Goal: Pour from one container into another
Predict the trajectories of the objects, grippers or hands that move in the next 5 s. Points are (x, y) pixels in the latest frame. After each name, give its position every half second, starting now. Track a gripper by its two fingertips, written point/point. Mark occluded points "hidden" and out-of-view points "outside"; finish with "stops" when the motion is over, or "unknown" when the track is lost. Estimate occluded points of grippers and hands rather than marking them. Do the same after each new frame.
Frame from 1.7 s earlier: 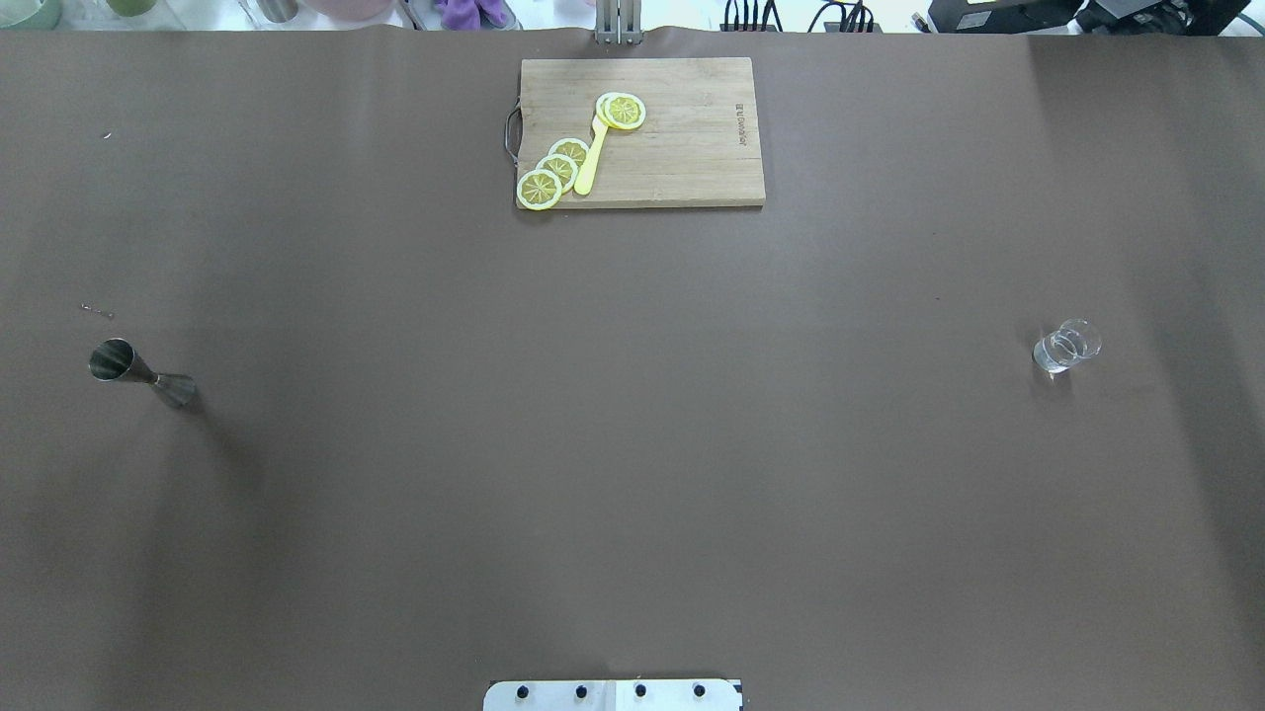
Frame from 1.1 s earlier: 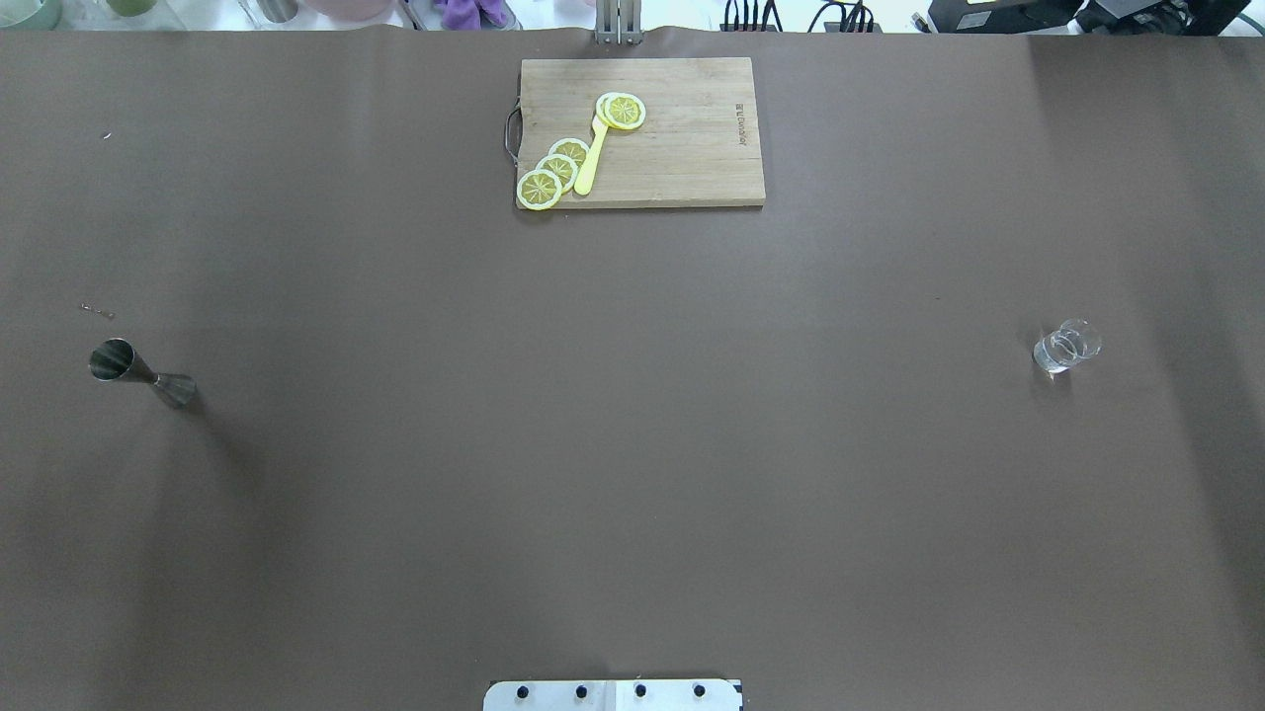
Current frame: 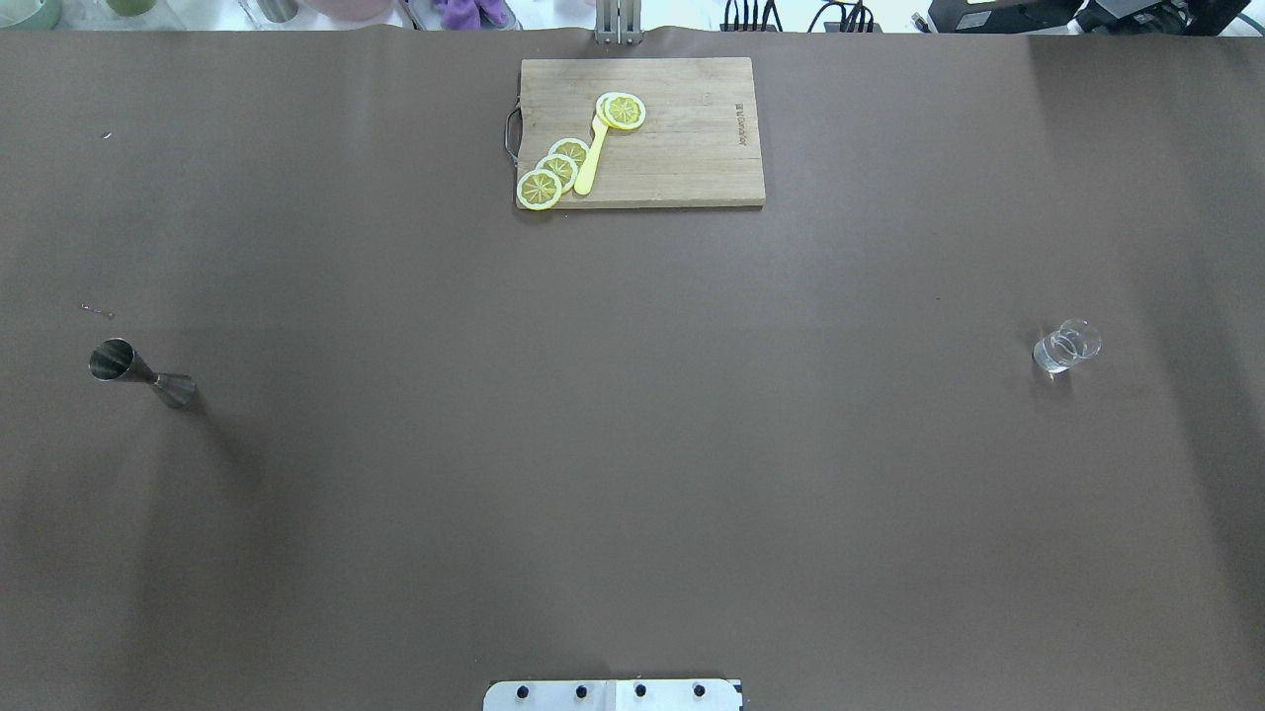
robot's left gripper: outside outside outside outside outside outside outside outside outside outside/(27, 365) outside/(62, 416)

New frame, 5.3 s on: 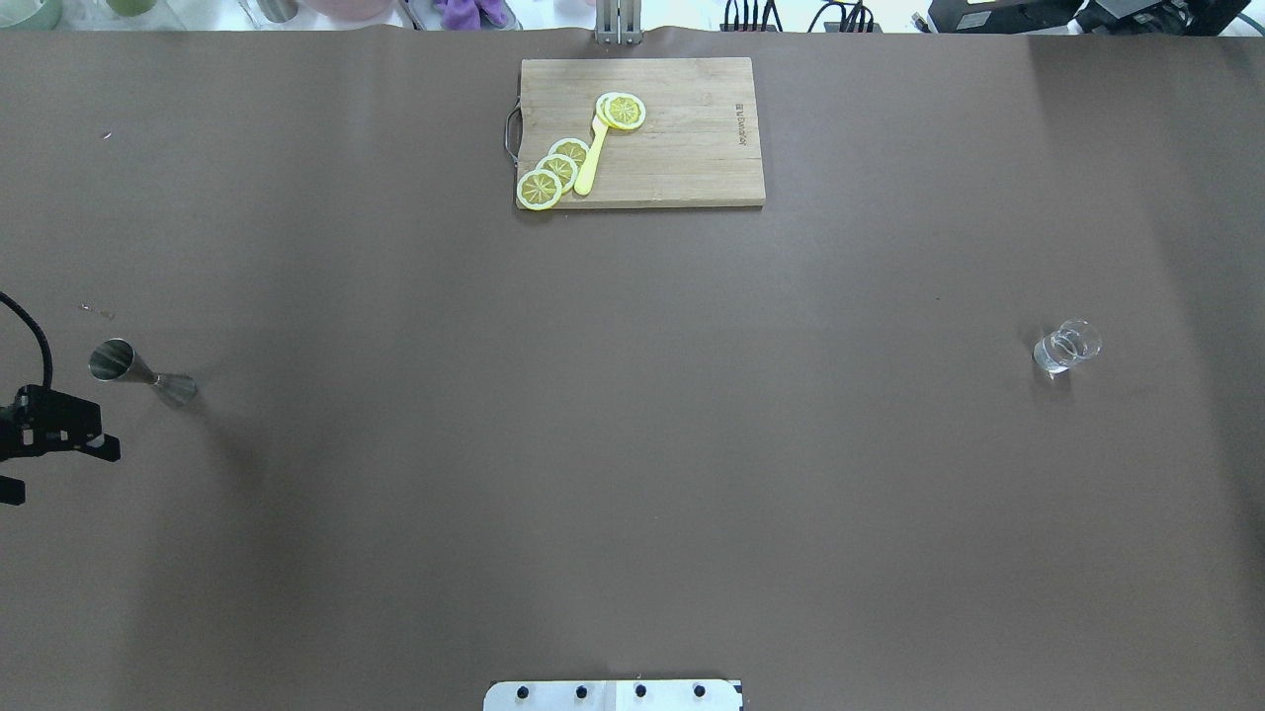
robot's left gripper: (26, 489)/(114, 451) (87, 549)/(174, 511) (101, 557)/(190, 528) (83, 489)/(171, 469) (74, 424)/(163, 409) (77, 409)/(168, 398) (93, 417)/(179, 402) (101, 408)/(183, 393) (116, 399)/(196, 385) stops
robot's right gripper: outside outside outside outside outside outside outside (1235, 293)/outside (1215, 347)/(1240, 286) (1209, 360)/(1226, 297) (1202, 350)/(1219, 285)

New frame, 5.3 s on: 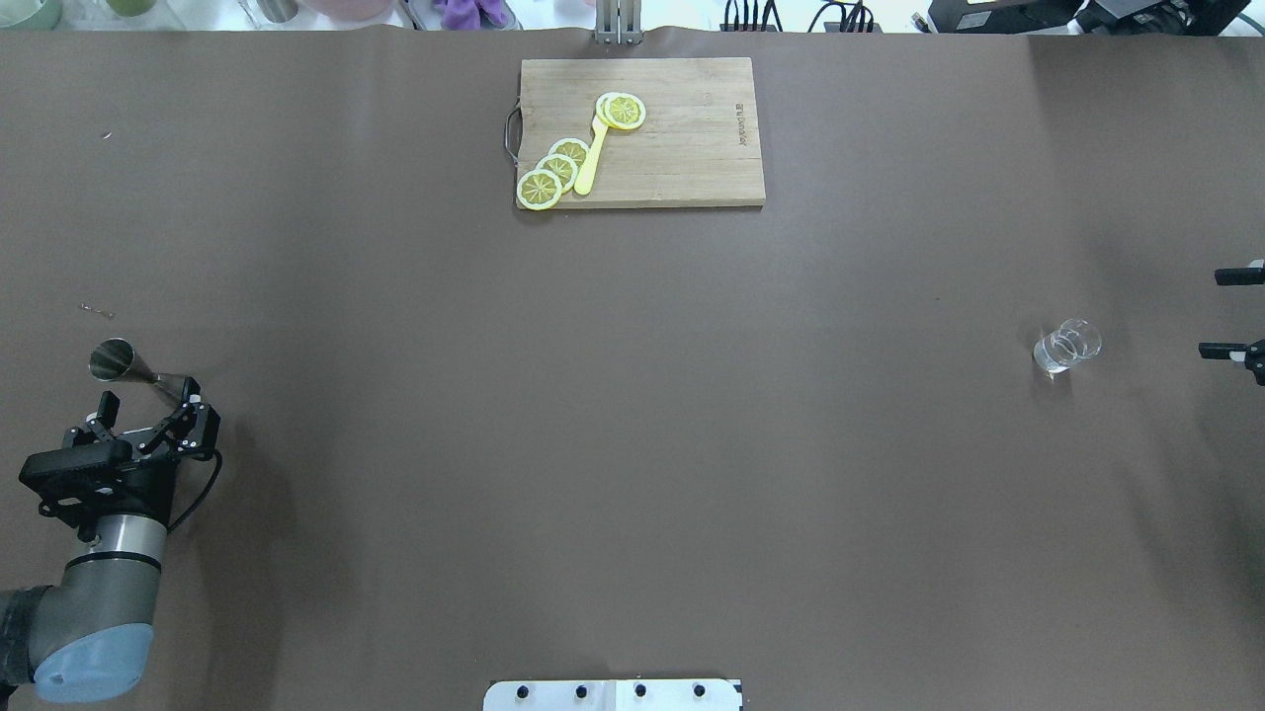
steel jigger: (142, 373) (142, 373) (142, 373) (142, 373) (142, 370) (124, 346) (116, 309) (205, 306) (309, 313) (451, 339) (575, 347)
robot's left gripper: (118, 393)/(194, 380) (117, 380)/(191, 370) (116, 381)/(187, 370) (121, 378)/(185, 368) (139, 367)/(167, 363) (129, 351)/(147, 348) (121, 308)/(141, 307) (198, 315)/(217, 316) (312, 313)/(328, 322) (445, 343)/(458, 356) (579, 355)/(589, 370)
robot's right gripper: (1200, 348)/(1215, 280) (1207, 367)/(1216, 296) (1212, 365)/(1224, 295) (1193, 360)/(1215, 295) (1163, 354)/(1193, 292) (1149, 361)/(1173, 302) (1140, 384)/(1153, 321) (1132, 392)/(1139, 325) (1124, 393)/(1127, 326) (1115, 386)/(1117, 320) (1107, 378)/(1109, 313)

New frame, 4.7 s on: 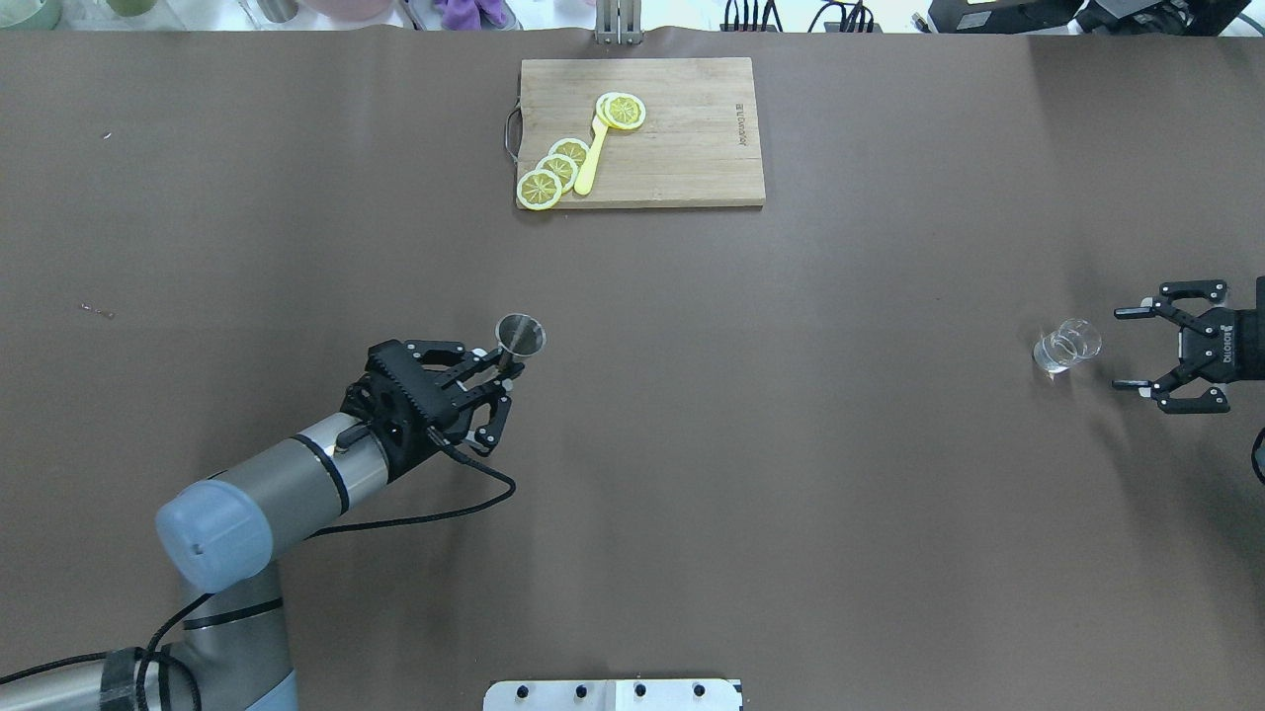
steel jigger: (514, 350) (603, 346) (614, 348) (623, 351) (618, 354) (614, 351) (607, 350) (598, 353) (592, 356) stops
robot's left gripper: (508, 352)/(520, 366) (604, 347)/(614, 363) (611, 348)/(619, 364) (619, 359)/(627, 376) (617, 361)/(625, 378) (615, 358)/(622, 375) (613, 354)/(620, 372) (600, 359)/(607, 376) (595, 363)/(602, 380) stops
robot's right gripper: (1112, 383)/(1114, 317) (1102, 373)/(1104, 308) (1092, 365)/(1095, 301) (1084, 358)/(1088, 295) (1079, 358)/(1083, 296) (1078, 362)/(1082, 300) (1074, 368)/(1078, 306) (1067, 370)/(1072, 309) (1062, 370)/(1067, 312) stops

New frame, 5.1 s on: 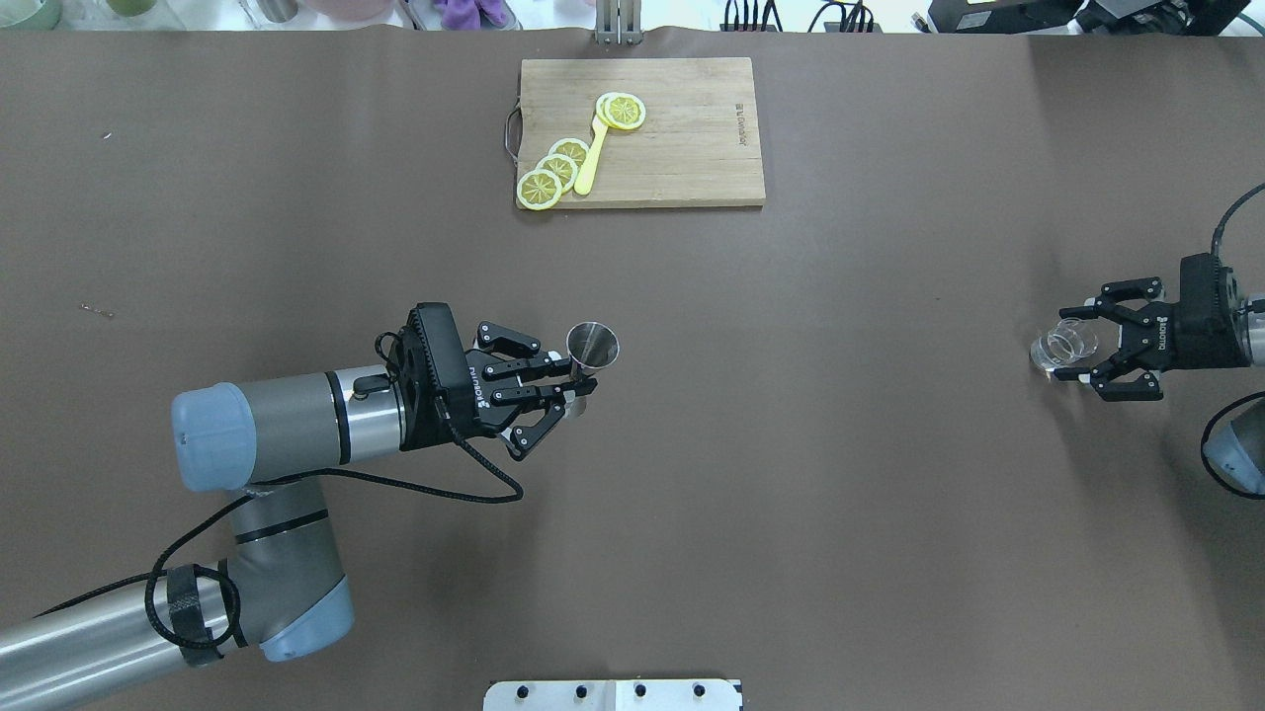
small clear glass cup: (1063, 346) (1063, 346) (1063, 346) (1063, 346) (1063, 346) (1063, 346) (1060, 346) (1057, 344) (1052, 340) (1036, 316) (1013, 290)
robot's right gripper: (1055, 373)/(1059, 318) (1052, 374)/(1056, 320) (1049, 375)/(1053, 321) (1047, 376)/(1052, 323) (1045, 377)/(1050, 325) (1043, 374)/(1047, 329) (1039, 367)/(1042, 333) (1038, 365)/(1041, 332) (1029, 355)/(1031, 322) (1005, 332)/(1008, 297) (985, 311)/(989, 276)

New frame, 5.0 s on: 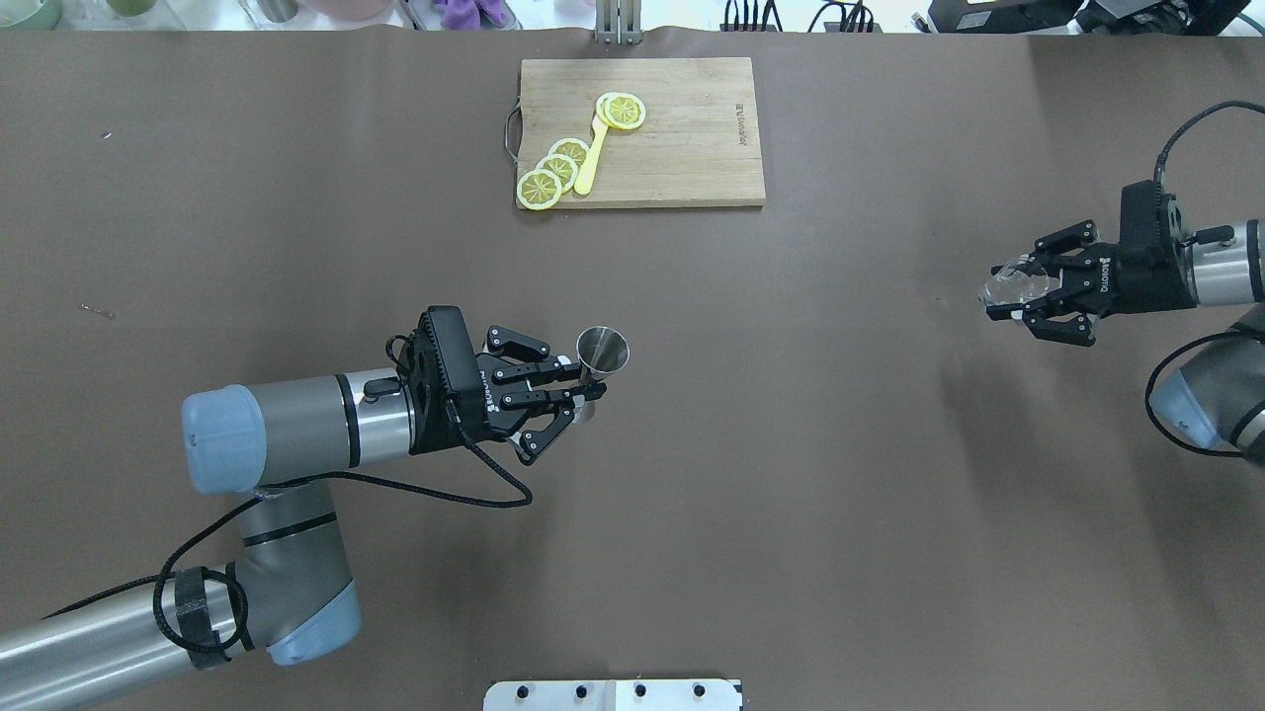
steel jigger: (597, 365) (598, 367) (603, 367) (618, 364) (634, 361) (643, 359) (653, 356) (659, 354) (668, 351) (684, 347) (693, 344)
small clear glass cup: (1014, 290) (987, 268) (952, 247) (902, 247) (866, 284) (850, 290) (835, 281) (802, 292) (790, 302) (782, 306) (776, 307)
robot's left gripper: (600, 372)/(606, 389) (601, 373)/(608, 390) (604, 373)/(611, 390) (621, 373)/(627, 389) (639, 370)/(646, 386) (647, 368)/(654, 385) (654, 366)/(661, 383) (660, 365)/(667, 381) (664, 363)/(671, 379) (680, 358)/(687, 375) (693, 355)/(700, 371)
robot's right gripper: (986, 312)/(990, 277) (956, 294)/(960, 258) (912, 264)/(914, 226) (879, 285)/(874, 242) (845, 338)/(835, 291) (828, 337)/(822, 291) (818, 330)/(815, 284) (788, 337)/(787, 291) (781, 354)/(780, 310) (774, 358)/(773, 314) (769, 359)/(769, 315)

